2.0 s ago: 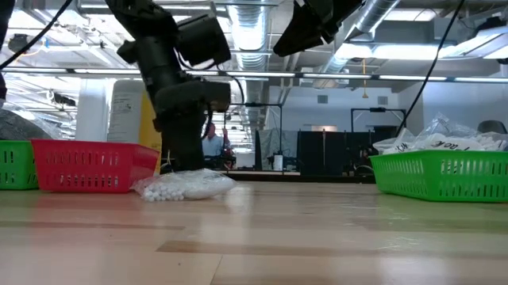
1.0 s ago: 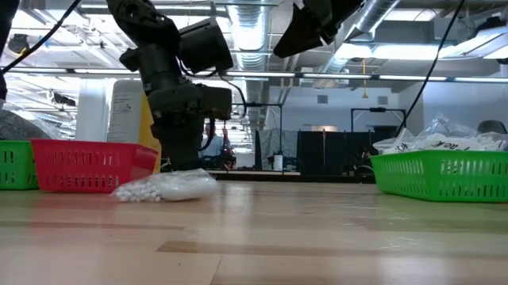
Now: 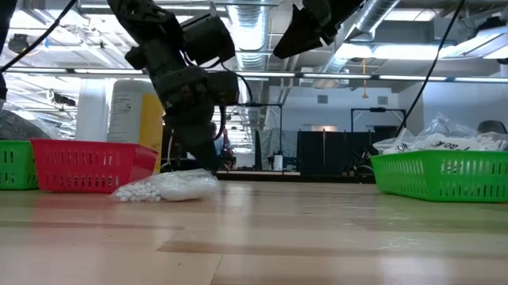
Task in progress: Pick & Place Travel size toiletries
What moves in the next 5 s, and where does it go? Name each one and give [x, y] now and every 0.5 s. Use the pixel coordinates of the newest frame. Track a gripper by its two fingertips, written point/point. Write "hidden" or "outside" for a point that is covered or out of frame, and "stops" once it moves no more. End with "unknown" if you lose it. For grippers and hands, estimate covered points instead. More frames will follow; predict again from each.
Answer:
clear vanity pack bag of cotton swabs: [165, 186] [165, 186] [164, 186] [158, 186] [152, 187] [169, 184] [208, 155] [225, 135] [239, 161] [250, 181] [250, 181]
robot's left gripper: [216, 170]/[215, 166] [215, 176]/[214, 171] [214, 191]/[212, 186] [213, 194]/[212, 191] [209, 193]/[209, 193] [219, 177]/[219, 177] [226, 117]/[226, 117] [231, 91]/[231, 91] [250, 57]/[250, 57] [245, 85]/[245, 85] [240, 136]/[241, 134]
robot's right gripper: [274, 56]/[277, 57] [274, 56]/[277, 57] [274, 56]/[277, 57] [274, 56]/[277, 57] [274, 56]/[277, 58] [274, 56]/[277, 58] [274, 55]/[277, 58] [271, 46]/[272, 51] [271, 43]/[272, 49] [280, 53]/[280, 59] [293, 87]/[293, 91]

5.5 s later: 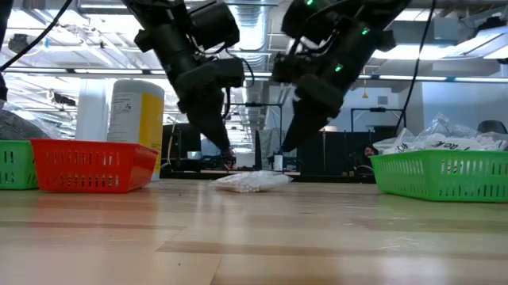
clear vanity pack bag of cotton swabs: [250, 181] [250, 181] [250, 181] [250, 181] [250, 180] [283, 163] [325, 143] [366, 122] [408, 123] [450, 123] [447, 133]
robot's right gripper: [284, 152]/[284, 151] [287, 177]/[287, 175] [281, 183]/[283, 179] [277, 193]/[279, 190] [280, 193]/[280, 193] [289, 162]/[289, 162] [323, 131]/[323, 131] [377, 108]/[377, 108] [435, 90]/[435, 90] [477, 97]/[477, 97] [471, 125]/[471, 125]

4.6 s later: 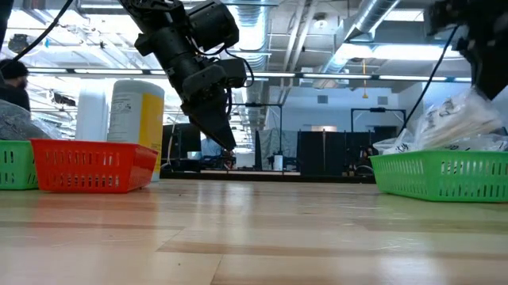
clear vanity pack bag of cotton swabs: [458, 123] [445, 134] [433, 138] [427, 137] [425, 135] [425, 139] stops
robot's left gripper: [232, 149]/[233, 148] [233, 149]/[234, 147] [234, 148]/[236, 146] [235, 147]/[237, 146] [237, 146]/[238, 144] [237, 146]/[239, 144] [245, 106]/[246, 102] [211, 57]/[211, 51] [198, 49]/[198, 43] [199, 47]/[199, 41] [168, 48]/[166, 42]
robot's right gripper: [479, 105]/[479, 105] [464, 128]/[464, 128] [449, 131]/[449, 130] [445, 128]/[441, 122] [426, 110]/[423, 102] [447, 104]/[446, 96] [414, 64]/[419, 64] [407, 55]/[411, 57] [403, 32]/[406, 36] [367, 34]/[369, 37] [388, 49]/[389, 54]

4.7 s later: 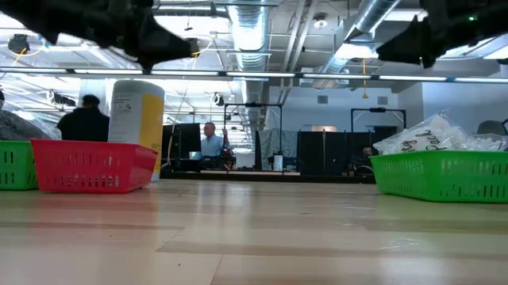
robot's left gripper: [194, 51]/[194, 45] [158, 45]/[155, 38] [153, 61]/[149, 55] [152, 57]/[148, 51] [151, 62]/[147, 56] [151, 63]/[147, 57] [151, 62]/[147, 57] [150, 56]/[146, 49] [139, 26]/[134, 18] stops
robot's right gripper: [374, 50]/[375, 54] [391, 66]/[392, 71] [393, 81]/[394, 85] [393, 102]/[395, 105] [393, 102]/[395, 106] [393, 103]/[395, 106] [393, 103]/[395, 106] [394, 94]/[396, 98] [395, 83]/[397, 89] stops

